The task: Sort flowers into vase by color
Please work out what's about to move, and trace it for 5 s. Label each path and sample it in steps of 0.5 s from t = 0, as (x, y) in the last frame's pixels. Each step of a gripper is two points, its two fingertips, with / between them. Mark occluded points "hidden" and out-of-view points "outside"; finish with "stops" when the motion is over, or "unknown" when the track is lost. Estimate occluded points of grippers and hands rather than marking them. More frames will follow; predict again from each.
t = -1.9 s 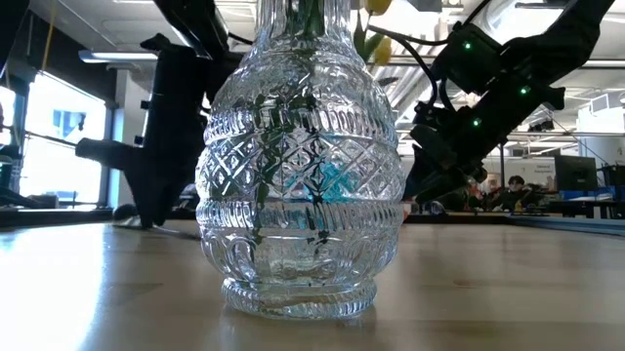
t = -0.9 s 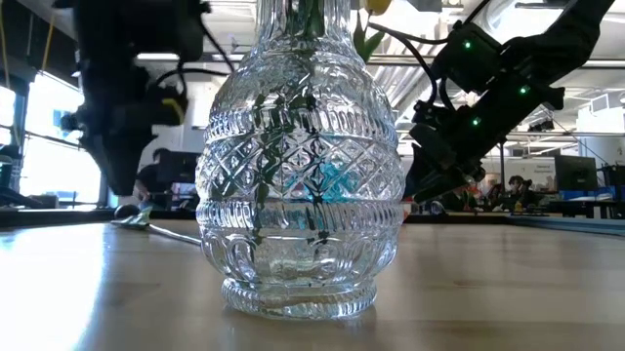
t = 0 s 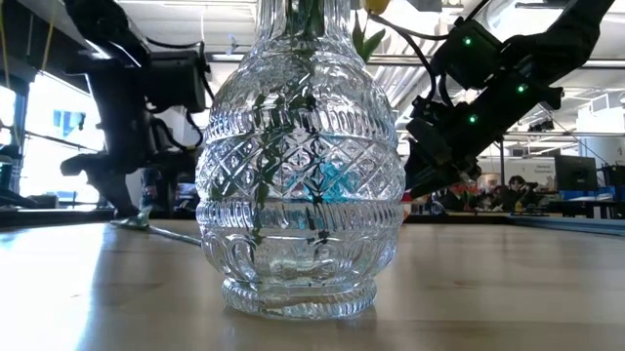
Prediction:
long-stemmed flower with green leaves: (154, 227) (139, 226) (148, 182) (132, 47) (149, 24) (166, 15) (183, 15) hidden hidden hidden (303, 10)
yellow flower with leafy stem: (365, 54) (365, 54) (369, 29) hidden (469, 39) (454, 62) (431, 97) (422, 90) (416, 84) stops
robot's left gripper: (133, 215)/(168, 215) (126, 226)/(143, 228) (163, 179)/(165, 179) (207, 1)/(207, 1) outside outside outside outside outside outside outside
robot's right gripper: (395, 190)/(410, 195) (395, 191)/(411, 195) (397, 182)/(407, 186) (390, 51)/(392, 67) (392, 32)/(392, 50) (473, 162)/(482, 163) (469, 183)/(474, 184) (444, 183)/(452, 189) (437, 178)/(445, 185) stops

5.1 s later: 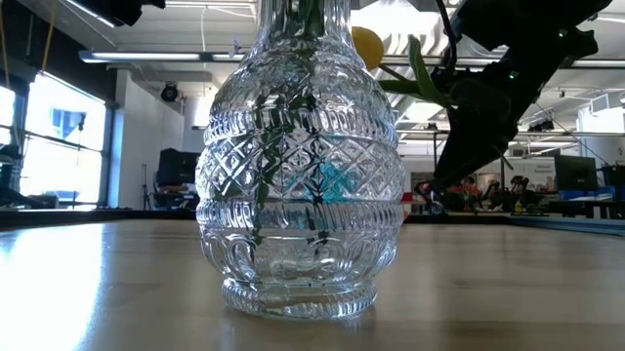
long-stemmed flower with green leaves: (303, 10) (299, 36) (295, 62) (291, 88) stops
yellow flower with leafy stem: (416, 84) (415, 102) (415, 120) (414, 138) (432, 110) (435, 93) hidden hidden hidden (419, 185) (415, 68)
robot's left gripper: outside outside (250, 9)/outside (249, 22)/outside (255, 38)/(246, 19) (253, 35)/(243, 15) (250, 26)/(240, 6) (253, 20)/outside (254, 24)/(246, 2) (251, 29)/(242, 8) (213, 61)/(205, 49)
robot's right gripper: (436, 178)/(445, 184) (437, 178)/(444, 184) (451, 189)/(457, 193) (448, 222)/(450, 221) (499, 198)/(474, 201) (464, 196)/(463, 197) (408, 132)/(407, 132) (440, 212)/(438, 212) (422, 204)/(410, 203) (405, 238)/(405, 238) (399, 74)/(399, 74)

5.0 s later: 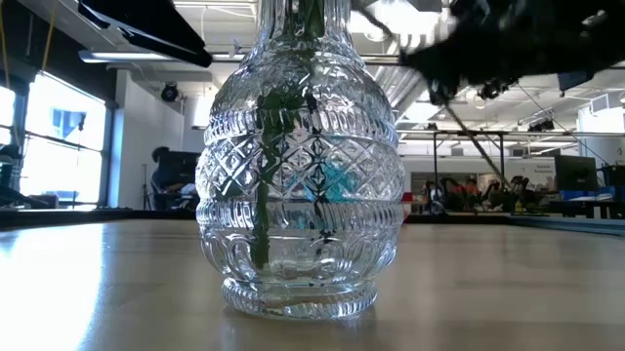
yellow flower with leafy stem: (415, 68) hidden hidden hidden hidden hidden (338, 37) (343, 49) (349, 61) stops
robot's left gripper: (213, 61)/(205, 49) (218, 61)/(213, 50) (215, 59)/(209, 47) (213, 58)/(208, 45) (213, 58)/(208, 45) (213, 58)/(208, 45) (212, 59)/(206, 45) (200, 93)/(197, 81) (204, 96)/(203, 85) stops
robot's right gripper: (399, 74)/(399, 74) outside (327, 19)/(327, 19) (327, 6)/(327, 6) (311, 41)/(311, 42) (309, 30)/(309, 44) (344, 48)/(345, 61) (402, 52)/(399, 64) (421, 160)/(432, 161) (366, 202)/(384, 211) (388, 220)/(402, 217)

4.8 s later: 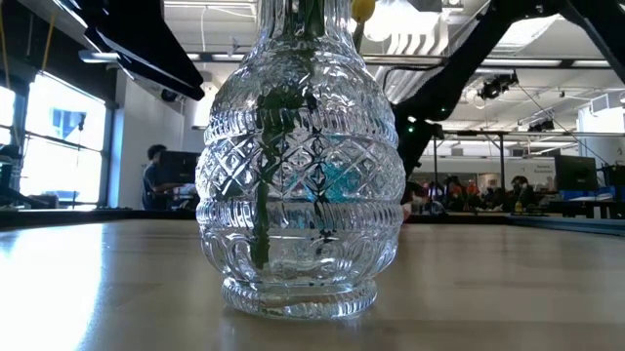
yellow flower with leafy stem: (350, 63) (350, 63) (350, 63) (350, 63) (350, 63) (350, 63) (350, 63) (353, 62) (355, 58) (349, 49) (347, 52)
orange tulip: (393, 214) (422, 217) (420, 217) (418, 217) (420, 202) (427, 123) (435, 45) hidden hidden hidden hidden
robot's left gripper: (205, 95)/(204, 84) (206, 94)/(205, 83) (208, 95)/(208, 86) (209, 97)/(207, 90) (209, 97)/(207, 90) (209, 97)/(207, 90) (225, 77)/(223, 68) stops
robot's right gripper: (361, 211)/(378, 215) (423, 208)/(432, 202) (440, 210)/(457, 211) (426, 214)/(455, 223) (430, 218)/(450, 222) (432, 197)/(439, 198) (441, 46)/(445, 46) outside outside outside outside

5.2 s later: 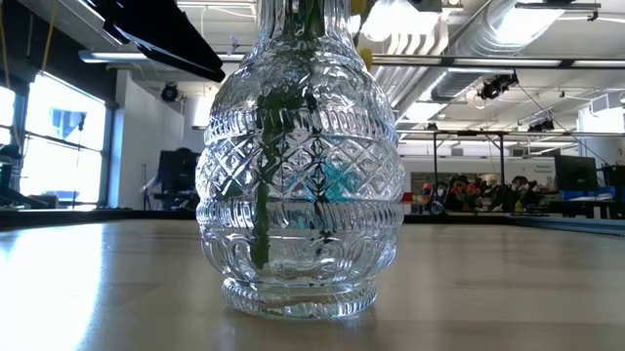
orange tulip: hidden hidden hidden hidden hidden hidden hidden hidden (359, 34) (366, 45) (372, 56)
robot's right gripper: outside outside outside outside outside outside outside outside (358, 2)/(358, 1) (356, 12)/(354, 1) outside

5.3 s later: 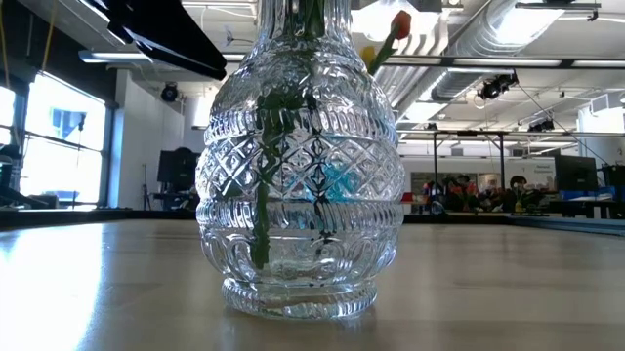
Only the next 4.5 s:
orange tulip: (376, 62) (376, 60) (373, 59) (365, 57) (354, 55) (348, 54) (348, 54) (348, 54) (352, 54) (355, 54)
robot's left gripper: (227, 75)/(227, 66) (217, 50)/(224, 42) (222, 62)/(231, 54) (223, 63)/(230, 55) (223, 62)/(231, 54) (223, 63)/(230, 54) (216, 81)/(222, 77) (275, 106)/(283, 102) (318, 137)/(337, 131) (325, 148)/(347, 144)
robot's right gripper: outside (417, 46)/(421, 58) (367, 41)/(375, 54) (350, 10)/(350, 10) (317, 43)/(318, 46) outside outside (440, 35)/(432, 68) (453, 45)/(443, 81) (452, 40)/(442, 76)

